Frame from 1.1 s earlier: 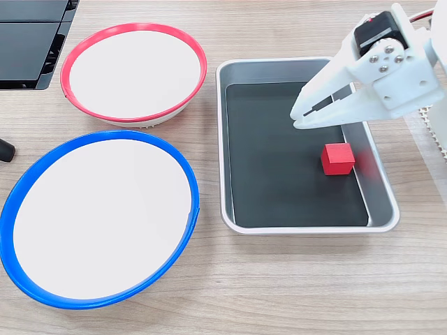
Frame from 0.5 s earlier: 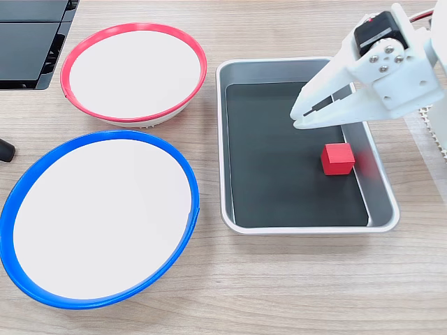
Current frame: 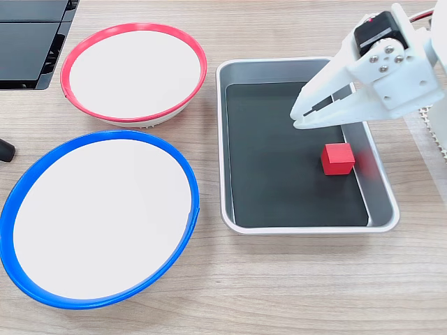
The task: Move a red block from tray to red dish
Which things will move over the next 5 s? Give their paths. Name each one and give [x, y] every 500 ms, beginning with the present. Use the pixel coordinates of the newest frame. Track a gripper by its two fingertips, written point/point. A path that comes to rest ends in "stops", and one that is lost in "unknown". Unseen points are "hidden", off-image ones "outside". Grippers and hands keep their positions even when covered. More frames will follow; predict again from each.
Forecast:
red block: [337, 159] [337, 159] [337, 159] [337, 159] [337, 159] [330, 147] [292, 84] [230, 71] [153, 92] [138, 96] [138, 96]
white robot gripper: [292, 117]/[295, 126] [311, 101]/[315, 108] [330, 85]/[334, 91] [335, 93]/[342, 107] [332, 117]/[341, 146] [322, 126]/[332, 164] [286, 77]/[291, 101] [201, 46]/[221, 58] [82, 27]/[132, 28] outside outside

